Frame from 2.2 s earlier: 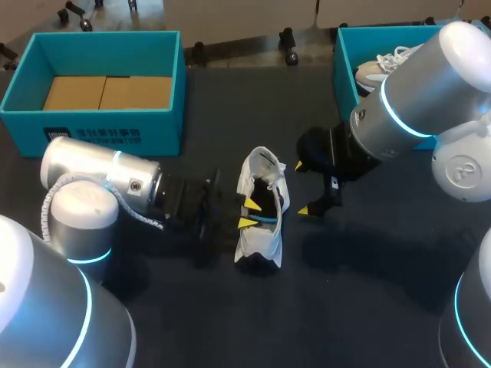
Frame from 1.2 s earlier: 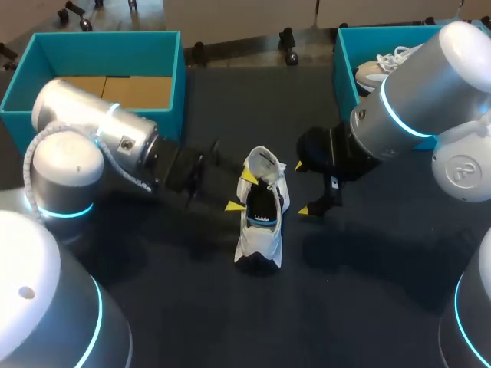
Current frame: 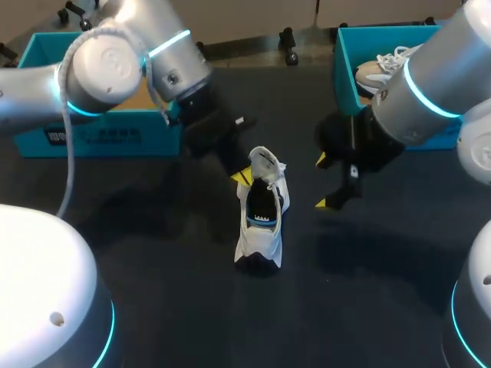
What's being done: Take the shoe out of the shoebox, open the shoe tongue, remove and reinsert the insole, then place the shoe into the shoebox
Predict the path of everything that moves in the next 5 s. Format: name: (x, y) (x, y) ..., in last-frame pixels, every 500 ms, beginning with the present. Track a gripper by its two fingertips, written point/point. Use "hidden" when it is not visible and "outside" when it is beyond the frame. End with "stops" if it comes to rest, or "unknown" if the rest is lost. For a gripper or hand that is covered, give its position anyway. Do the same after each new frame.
robot's left gripper: (250, 185)/(249, 185) (253, 173)/(253, 174) (255, 172)/(254, 172) (256, 173)/(255, 173) (253, 184)/(252, 184) (256, 202)/(255, 202) (256, 214)/(255, 214) (260, 222)/(259, 222) (266, 228)/(265, 228) (261, 231)/(261, 231) (263, 235)/(262, 235)
robot's right gripper: (321, 207)/(321, 170) (343, 198)/(344, 161) (372, 186)/(366, 146) (378, 181)/(372, 140) stops

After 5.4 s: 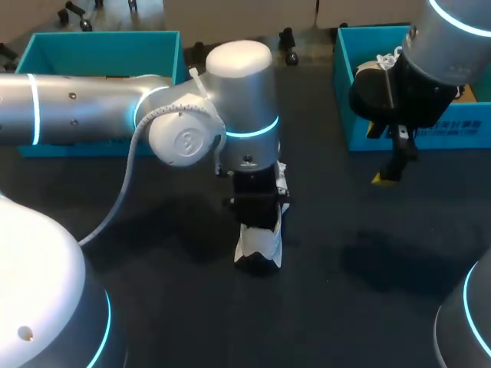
robot's left gripper: (264, 238)/(263, 238) (265, 236)/(264, 236) (272, 217)/(271, 217) (268, 199)/(267, 199) (270, 197)/(259, 197) (280, 195)/(240, 196) (284, 185)/(243, 183) (280, 166)/(239, 164) (276, 148)/(245, 149) (273, 159)/(255, 159) (265, 175)/(249, 175)

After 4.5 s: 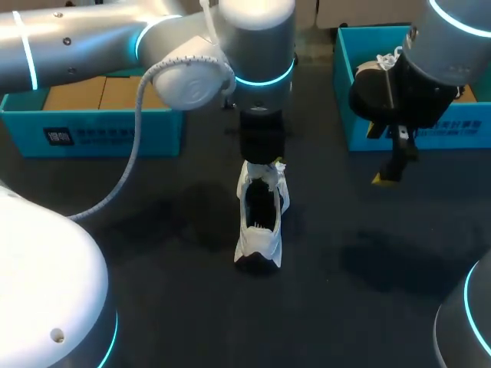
robot's left gripper: (273, 159)/(255, 159) (265, 175)/(249, 175) (263, 179)/(246, 178) (264, 181)/(256, 180) (252, 194)/(247, 194) (248, 180)/(245, 181) (249, 172)/(219, 189) (251, 169)/(216, 193) (243, 170)/(223, 203) (243, 198)/(234, 234) (252, 222)/(245, 259)

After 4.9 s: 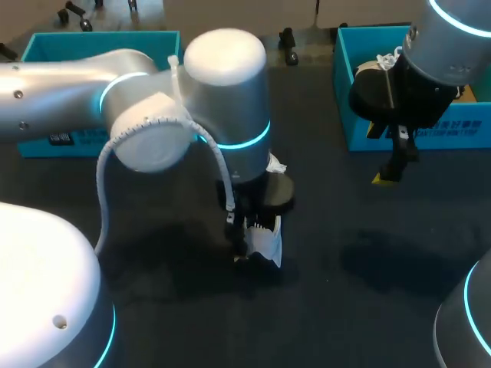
white sneaker with black trim: (262, 212) (262, 212) (262, 212) (259, 212) (249, 189) (248, 152) (247, 125) (243, 115) (227, 100) (195, 77) (162, 54)
robot's left gripper: (250, 219)/(243, 256) (255, 234)/(249, 265) (255, 246)/(250, 273) (253, 260)/(252, 267) (246, 241)/(245, 247) (245, 202)/(243, 209) (243, 174)/(241, 180) (244, 170)/(242, 176) (224, 144)/(221, 150) (182, 106)/(179, 111) (142, 84)/(137, 88)

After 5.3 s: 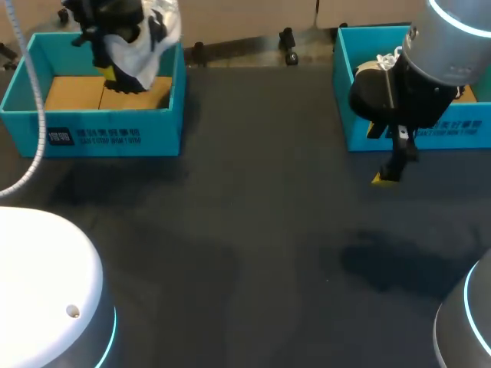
white sneaker with black trim: (143, 40) (100, 26) (71, 24) (43, 23) (39, 24) (42, 23) (52, 28) (62, 38) (68, 53) (81, 58) (89, 63)
robot's left gripper: (115, 74)/(110, 78) (76, 60)/(71, 64) (36, 58)/(31, 62) (16, 56)/(12, 60) (17, 56)/(12, 60) (1, 52)/outside outside outside outside (10, 52)/(2, 50) (27, 59)/(19, 57)

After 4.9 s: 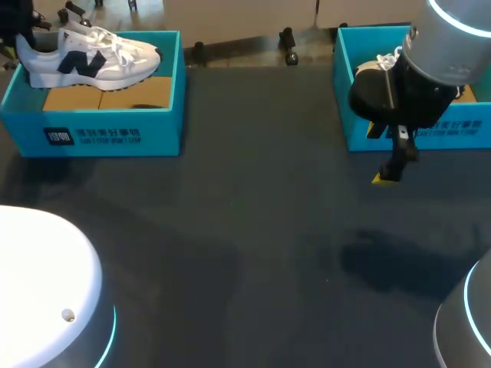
white sneaker with black trim: (89, 61) (91, 74) (94, 88) (99, 100) (101, 106) (101, 109) stops
robot's left gripper: (25, 57)/(17, 56) (28, 71)/(21, 70) (33, 88)/(26, 87) (39, 101)/(32, 99) (41, 113)/(34, 112) (42, 118)/(36, 116) (51, 112)/(24, 105) (57, 92)/(19, 88) (46, 71)/(5, 71) (27, 66)/outside (21, 70)/outside
robot's right gripper: (379, 182)/(373, 141) (379, 182)/(373, 141) (379, 182)/(373, 141) (379, 182)/(373, 141) (379, 182)/(373, 141) (379, 182)/(373, 141) (379, 182)/(373, 141) (379, 182)/(373, 141) (380, 182)/(374, 141) (422, 151)/(419, 113) (445, 114)/(452, 81)

